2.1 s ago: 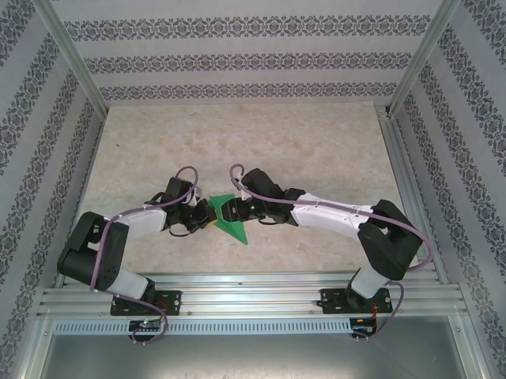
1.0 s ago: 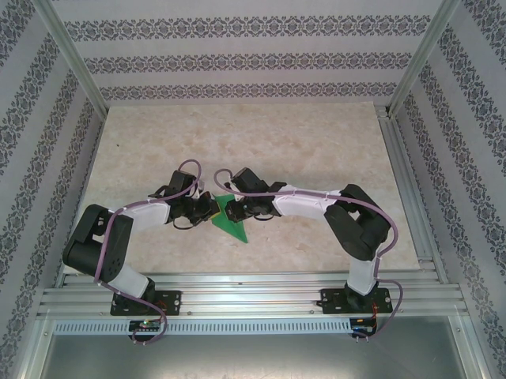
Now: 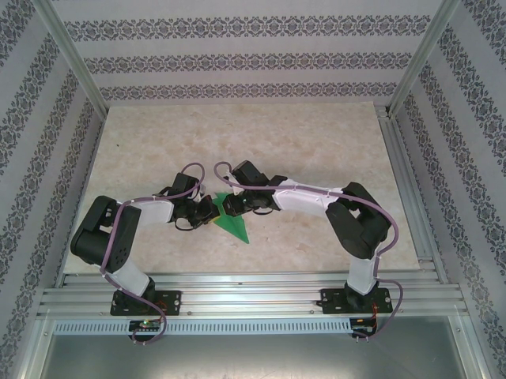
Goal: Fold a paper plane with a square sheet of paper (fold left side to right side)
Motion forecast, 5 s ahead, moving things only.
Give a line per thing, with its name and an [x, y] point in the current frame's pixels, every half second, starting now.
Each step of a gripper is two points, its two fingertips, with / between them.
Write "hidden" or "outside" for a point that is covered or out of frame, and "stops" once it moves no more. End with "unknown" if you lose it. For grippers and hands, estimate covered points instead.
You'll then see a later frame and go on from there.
robot's left gripper: [219, 217]/[220, 216] [219, 216]/[220, 216] [219, 216]/[220, 216] [219, 216]/[220, 216] [216, 213]/[218, 212] [226, 209]/[226, 209] stops
robot's right gripper: [226, 210]/[228, 209] [229, 209]/[229, 209] [233, 207]/[233, 207] [234, 211]/[234, 211] [234, 211]/[234, 211] [234, 211]/[234, 211] [234, 211]/[234, 211] [235, 211]/[235, 211] [240, 204]/[241, 204] [229, 224]/[229, 224] [235, 227]/[235, 227]

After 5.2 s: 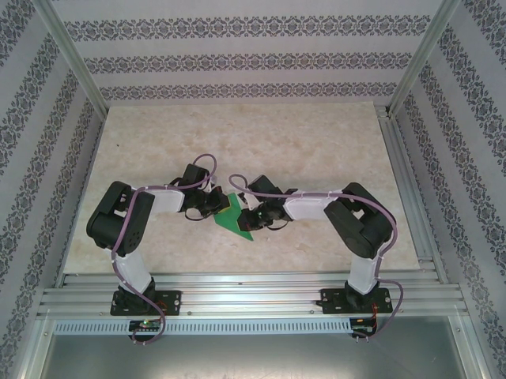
robot's left gripper: [229, 207]/[229, 207] [229, 207]/[229, 207] [229, 207]/[229, 207] [229, 207]/[229, 207] [230, 208]/[230, 208] [230, 208]/[230, 208] [225, 204]/[225, 204] [237, 215]/[237, 215] [238, 217]/[238, 216] [233, 215]/[234, 215] [218, 202]/[218, 202]
robot's right gripper: [239, 229]/[240, 228] [249, 237]/[250, 237] [233, 227]/[234, 227] [244, 234]/[245, 234] [257, 242]/[258, 242] [239, 224]/[239, 224] [240, 229]/[241, 229] stops

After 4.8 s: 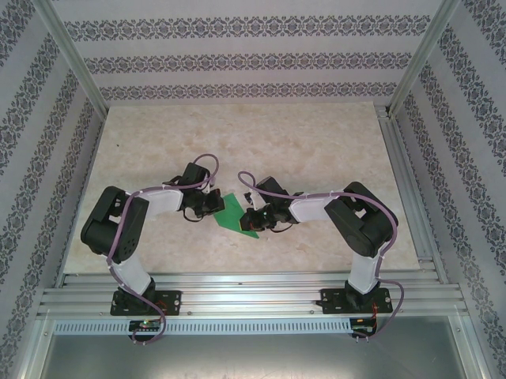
green folded paper: [232, 214] [232, 214] [232, 214] [232, 214] [232, 214] [233, 214] [231, 212] [230, 212] [231, 212] [235, 210] [244, 200]
robot's left gripper: [223, 209]/[223, 209] [213, 197]/[213, 197] [200, 182]/[201, 182] [241, 211]/[241, 210] [238, 214]/[239, 214] [238, 214]/[238, 214] [234, 210]/[236, 210] [202, 185]/[210, 180] [195, 212]/[204, 206] [203, 213]/[210, 206] [236, 194]/[240, 189]
robot's right gripper: [241, 230]/[241, 230] [241, 230]/[241, 230] [241, 230]/[242, 230] [242, 230]/[242, 230] [244, 231]/[245, 231] [254, 234]/[254, 234] [270, 236]/[275, 237] [247, 213]/[256, 211] [232, 206]/[238, 204] [239, 200]/[239, 200] [246, 195]/[246, 195]

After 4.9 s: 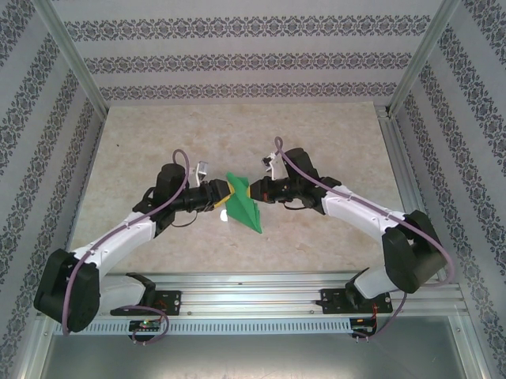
green folded paper: [244, 201] [248, 196] [247, 194] [247, 194] [247, 192] [247, 189] [247, 186] [247, 185] [247, 186] [251, 193] [255, 201]
robot's left gripper: [229, 197]/[234, 191] [240, 194]/[245, 189] [240, 189]/[245, 183] [243, 188]/[245, 185] [244, 187]/[244, 186] [245, 178]/[246, 178] [246, 177]/[246, 176] [246, 178]/[246, 177] [246, 178]/[246, 177] [243, 181]/[246, 178] [200, 175]/[209, 167]
robot's right gripper: [246, 195]/[246, 195] [250, 190]/[250, 190] [251, 187]/[251, 187] [250, 186]/[250, 186] [250, 186]/[251, 187] [265, 195]/[274, 201] [250, 199]/[257, 204] [262, 192]/[268, 198] [245, 199]/[250, 207] [251, 198]/[252, 199] [257, 202]/[259, 201]

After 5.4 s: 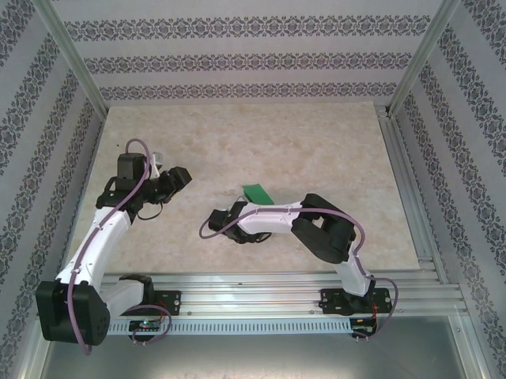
green folded paper: [259, 208] [258, 208] [258, 208] [258, 208] [254, 211] [250, 214] [248, 215] [247, 215] stops
robot's left gripper: [182, 187]/[192, 178] [184, 199]/[193, 191] [241, 210]/[249, 207] [273, 217]/[279, 216] [255, 222]/[258, 222] [249, 228]/[250, 228] [248, 229]/[248, 228] [247, 229]/[247, 228] [246, 231]/[246, 231] [246, 231]/[246, 231] [239, 215]/[244, 213]
robot's right gripper: [267, 220]/[270, 216] [246, 240]/[261, 222] [283, 213]/[299, 215] [290, 210]/[303, 215] [283, 210]/[293, 216] [265, 212]/[273, 218] [264, 211]/[270, 216] [256, 199]/[264, 202] [252, 208]/[260, 211] [249, 207]/[254, 209] [250, 209]/[250, 209]

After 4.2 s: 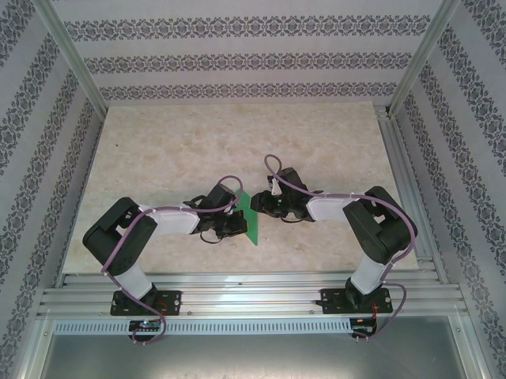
robot's left gripper: [246, 231]/[246, 231] [246, 231]/[246, 231] [234, 201]/[238, 198] [239, 214]/[239, 214] [240, 215]/[240, 215] [240, 216]/[240, 216] [240, 216]/[240, 215] [240, 216]/[240, 215] [238, 214]/[241, 212] [232, 194]/[239, 188] [238, 204]/[247, 196]
robot's right gripper: [250, 206]/[257, 209] [251, 208]/[253, 209] [253, 210]/[253, 210] [252, 211]/[252, 211] [251, 211]/[254, 211] [246, 212]/[252, 211] [249, 219]/[257, 219] [250, 225]/[254, 225] [253, 225]/[253, 225] stops

